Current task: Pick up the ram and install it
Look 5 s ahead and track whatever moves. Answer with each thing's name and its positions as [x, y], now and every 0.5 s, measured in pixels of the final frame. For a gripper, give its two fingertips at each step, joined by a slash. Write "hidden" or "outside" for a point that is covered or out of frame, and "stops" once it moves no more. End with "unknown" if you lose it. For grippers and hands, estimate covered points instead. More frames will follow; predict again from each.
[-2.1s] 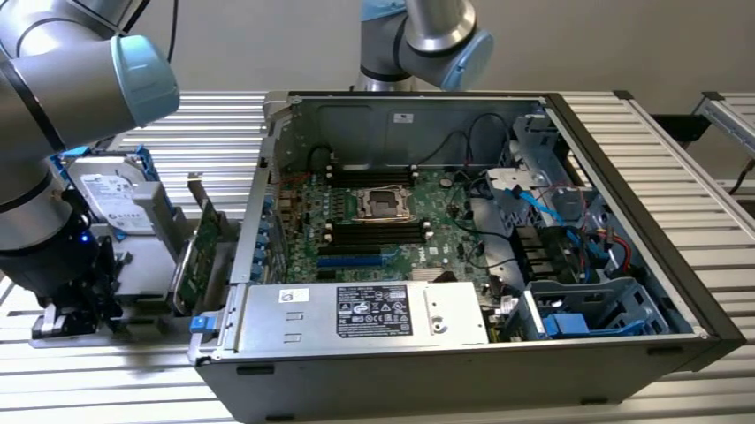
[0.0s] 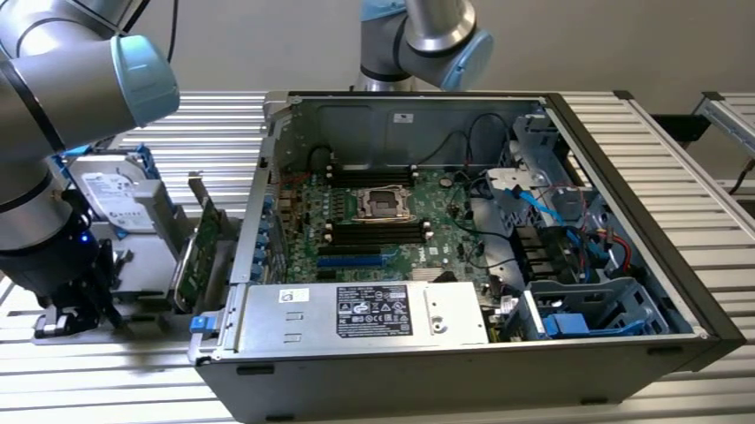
green RAM stick: [104, 323] [101, 321] [94, 318] [80, 310] [69, 301] [65, 287] [66, 270] [68, 255] [77, 247] [86, 239] [94, 232]
gripper: [109, 327]/[109, 330] [107, 325]/[106, 328] [101, 319]/[100, 322] [92, 310]/[91, 313] [83, 299]/[81, 302] [80, 286]/[79, 289] [81, 272]/[79, 275] [82, 257]/[80, 260] [86, 245]/[85, 248] [100, 240]/[98, 243] [113, 234]/[112, 237]

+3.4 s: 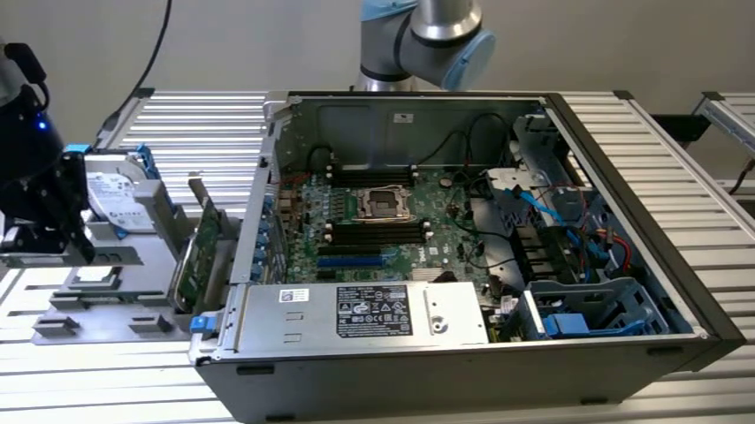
green RAM stick: [66, 257] [75, 249] [84, 241] [93, 233] [103, 223] [112, 213] [122, 204] [133, 195] [145, 187] [159, 180] [177, 174]
gripper: [81, 260]/[80, 263] [84, 246]/[83, 249] [97, 241]/[95, 244] [111, 236]/[110, 239] [121, 226]/[120, 229] [129, 215]/[128, 217] [138, 205]/[137, 208] [149, 197]/[148, 199] [160, 189]/[160, 191] [173, 182]/[172, 184] [188, 176]/[187, 178]

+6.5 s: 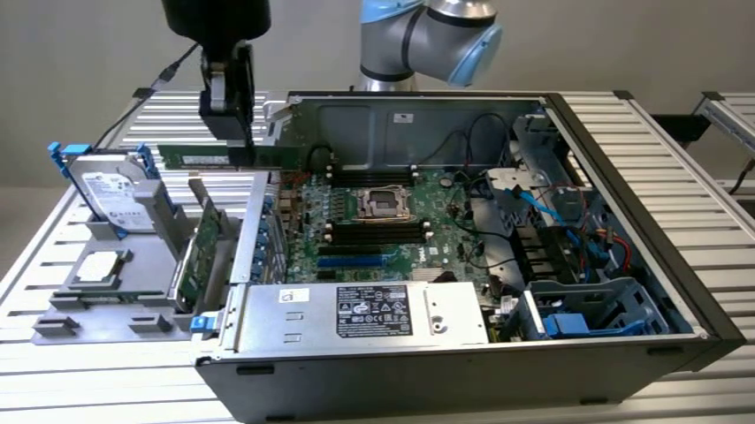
green RAM stick: [230, 157] [252, 153] [270, 149] [287, 146] [302, 140] [317, 136] [333, 132] [349, 130] [362, 130] [373, 131] [379, 135]
gripper: [244, 159]/[243, 161] [265, 154]/[265, 157] [284, 151]/[284, 154] [300, 147]/[300, 149] [314, 141]/[314, 144] [329, 136]/[329, 139] [344, 133]/[345, 135] [359, 131]/[360, 133] [374, 131]/[374, 133] [382, 132]/[383, 134] [389, 134]/[389, 136]

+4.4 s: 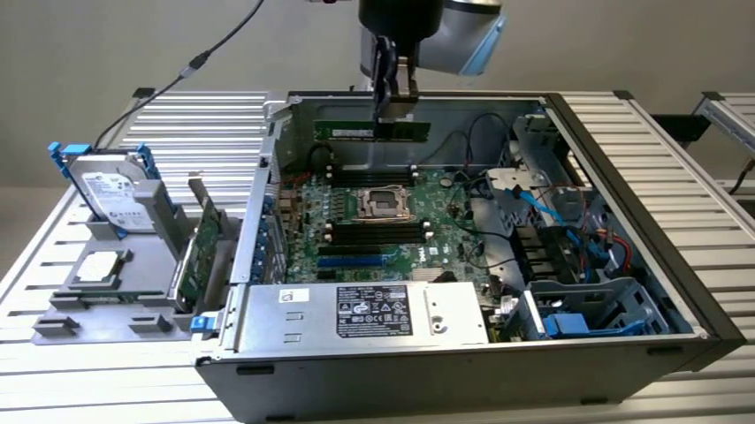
green RAM stick: [372, 131] [378, 134] [383, 138] [384, 143] [384, 148] [384, 153] [385, 158] [385, 158] [385, 158] [385, 161] [385, 165]
gripper: [381, 132]/[381, 134] [388, 134]/[388, 136] [392, 139]/[393, 141] [393, 149]/[393, 151] [392, 154]/[392, 156] [392, 158]/[393, 160] [392, 158]/[393, 160] [392, 158]/[393, 160] [392, 158]/[393, 160] [392, 160]/[393, 162] [392, 166]/[392, 168]

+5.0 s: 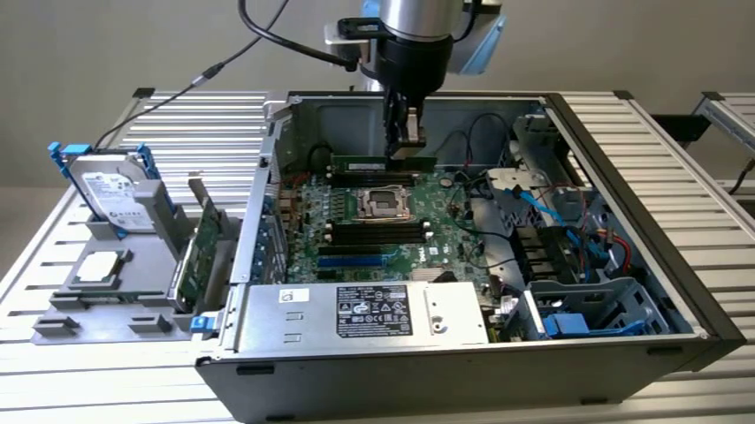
green RAM stick: [385, 165] [385, 169] [385, 174] [385, 178] [384, 183] [383, 189] [382, 194] [382, 199] [382, 205] [382, 211] [381, 214]
gripper: [392, 166]/[392, 168] [394, 170]/[394, 172] [393, 174]/[394, 176] [393, 179]/[393, 181] [392, 184]/[392, 186] [391, 190]/[391, 191] [391, 195]/[391, 197] [390, 200]/[391, 202] [390, 205]/[391, 207] [390, 210]/[391, 212] [390, 215]/[390, 217]

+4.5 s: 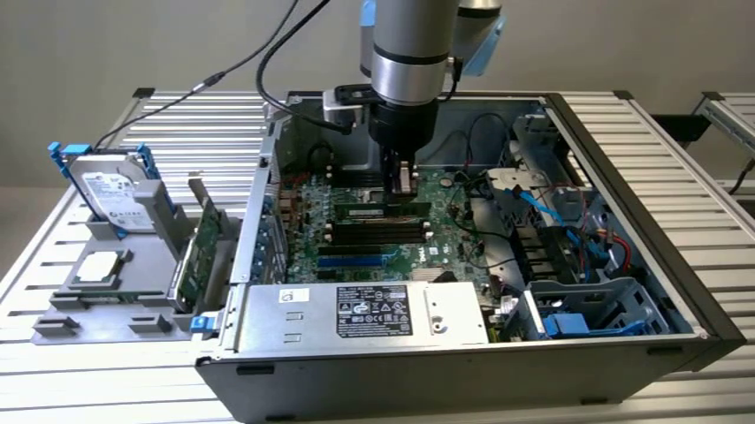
green RAM stick: [382, 211] [381, 214] [381, 218] [380, 221] [379, 224] stops
gripper: [390, 210]/[391, 212] [390, 215]/[390, 217] [389, 221]/[389, 222] [388, 225]/[389, 227] stops

